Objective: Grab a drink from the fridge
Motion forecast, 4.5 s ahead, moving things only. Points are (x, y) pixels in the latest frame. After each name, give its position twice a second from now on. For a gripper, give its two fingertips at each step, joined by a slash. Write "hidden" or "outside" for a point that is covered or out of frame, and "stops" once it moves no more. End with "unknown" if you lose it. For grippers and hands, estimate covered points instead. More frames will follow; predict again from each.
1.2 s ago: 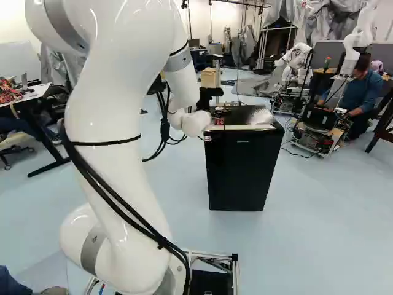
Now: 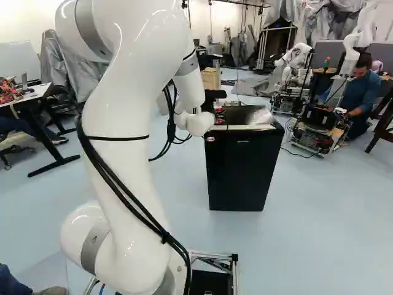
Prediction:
red soda can: (219, 117) (219, 111) (219, 107) (216, 108) (210, 110) (200, 117) (190, 128) (184, 138) (181, 143) (181, 144)
robot gripper: (213, 115)/(225, 115) (213, 109)/(225, 109) (213, 105)/(226, 105) (210, 106)/(223, 106) (204, 109)/(217, 109) (194, 115)/(208, 115) (184, 126)/(199, 125) (177, 135)/(193, 135) (174, 141)/(190, 141) (173, 143)/(190, 142)

